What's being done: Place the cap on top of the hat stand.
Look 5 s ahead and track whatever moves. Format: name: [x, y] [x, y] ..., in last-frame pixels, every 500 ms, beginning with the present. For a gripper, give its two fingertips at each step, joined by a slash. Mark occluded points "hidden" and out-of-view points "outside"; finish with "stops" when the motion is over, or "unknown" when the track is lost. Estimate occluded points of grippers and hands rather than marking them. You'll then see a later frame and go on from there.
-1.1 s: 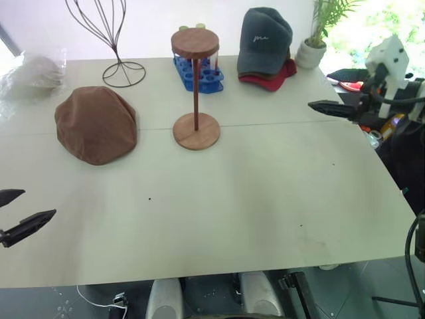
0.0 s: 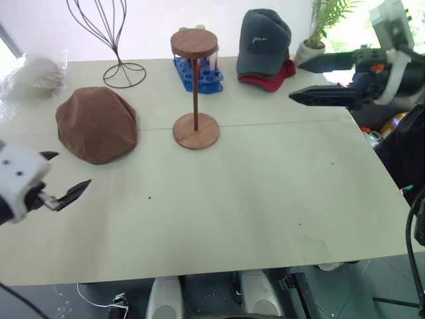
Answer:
brown flat cap: [96, 125] [100, 124] [110, 120] [105, 105] [97, 87] [89, 69] [155, 6] [216, 22] [211, 58] [210, 63] [206, 64]
left gripper: [59, 154]/[92, 179] [97, 137]/[114, 166] [114, 130]/[118, 150] [104, 110]/[107, 125] [93, 92]/[95, 103] [82, 74]/[84, 80] [132, 2]/[134, 7] [187, 9]/[187, 19] [190, 36]/[194, 68] [173, 50]/[183, 94] [135, 70]/[144, 106]
right gripper: [297, 66]/[288, 96] [266, 60]/[261, 89] [258, 53]/[252, 82] [263, 52]/[256, 82] [272, 53]/[263, 83] [280, 53]/[270, 84] [291, 49]/[278, 79] [296, 49]/[282, 78] [291, 45]/[278, 75] [288, 46]/[276, 76] [264, 56]/[252, 93]

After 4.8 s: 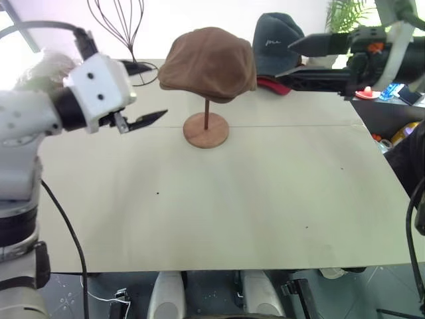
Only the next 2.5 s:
left gripper: [155, 68]/[168, 110] [104, 73]/[109, 99] [100, 71]/[102, 94] [105, 68]/[107, 92] [104, 67]/[108, 92] [105, 62]/[109, 86]
right gripper: [288, 47]/[275, 77] [228, 71]/[217, 116] [201, 72]/[194, 103] [195, 72]/[194, 84] [202, 69]/[203, 81] [209, 70]/[211, 86]

